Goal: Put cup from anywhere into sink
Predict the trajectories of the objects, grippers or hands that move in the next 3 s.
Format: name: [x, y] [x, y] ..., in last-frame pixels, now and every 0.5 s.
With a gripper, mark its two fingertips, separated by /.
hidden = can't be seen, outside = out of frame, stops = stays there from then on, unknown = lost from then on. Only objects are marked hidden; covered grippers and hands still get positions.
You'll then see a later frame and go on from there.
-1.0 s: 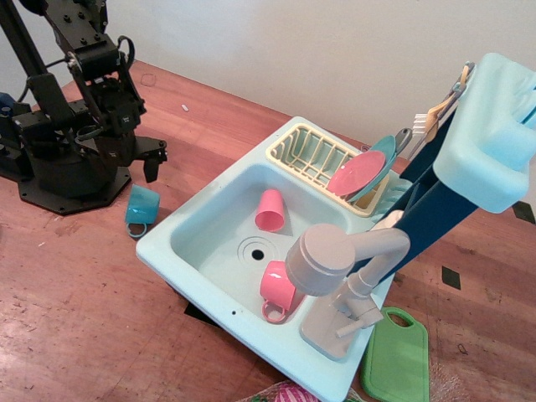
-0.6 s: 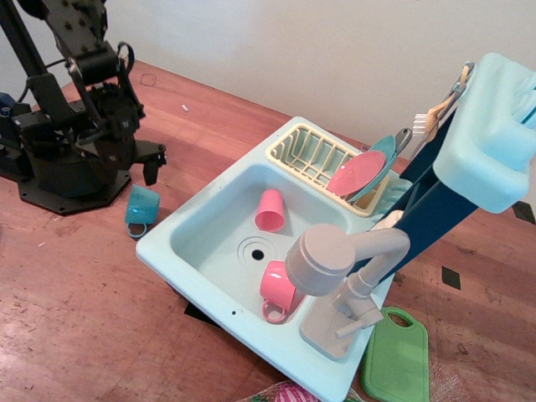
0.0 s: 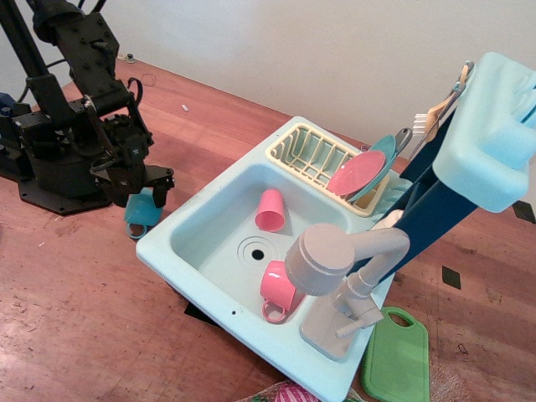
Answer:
blue cup with handle: [142, 211] [119, 212] [122, 210] [140, 196] [194, 162] [224, 205] [254, 248]
black robot gripper: [122, 205]/[159, 206] [122, 211]/[148, 212] [136, 209]/[147, 211] [154, 195]/[164, 198] [209, 161]/[220, 164] [223, 193]/[239, 197] [236, 226]/[258, 230]

